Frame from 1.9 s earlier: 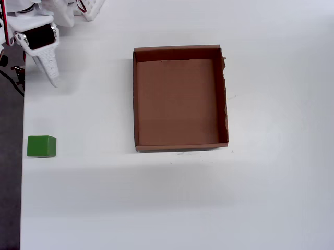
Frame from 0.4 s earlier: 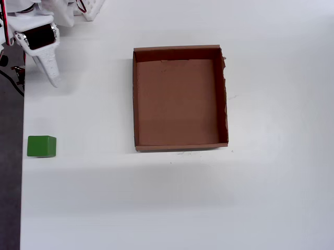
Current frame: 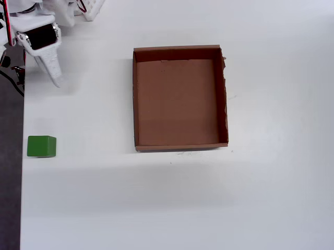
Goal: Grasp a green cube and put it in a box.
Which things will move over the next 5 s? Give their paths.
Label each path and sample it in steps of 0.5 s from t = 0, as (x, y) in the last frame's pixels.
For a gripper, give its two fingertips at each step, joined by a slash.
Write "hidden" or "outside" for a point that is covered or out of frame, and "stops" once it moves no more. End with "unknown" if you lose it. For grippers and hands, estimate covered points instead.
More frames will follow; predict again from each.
white robot gripper: (59, 86)/(56, 82) (61, 86)/(57, 82) (60, 86)/(57, 82) (56, 101)/(52, 97) (52, 116)/(46, 112) (51, 132)/(35, 124) (55, 140)/(30, 131) (60, 144)/(30, 135) (59, 146)/(31, 138) (56, 148)/(31, 141) (55, 146)/(32, 142)

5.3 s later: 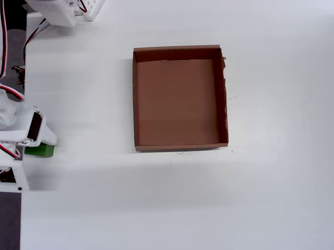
green cube: (40, 146) (86, 129) (132, 111) (163, 98) (171, 93) (177, 89) (176, 92) stops
white robot gripper: (55, 144)/(32, 142) (98, 125)/(77, 127) (142, 106)/(123, 112) (171, 93)/(153, 101) (179, 88)/(162, 97) (179, 88)/(158, 96) (145, 110)/(107, 105) (101, 105)/(70, 99) (80, 92)/(60, 81) (75, 86)/(59, 74) (77, 86)/(61, 74)

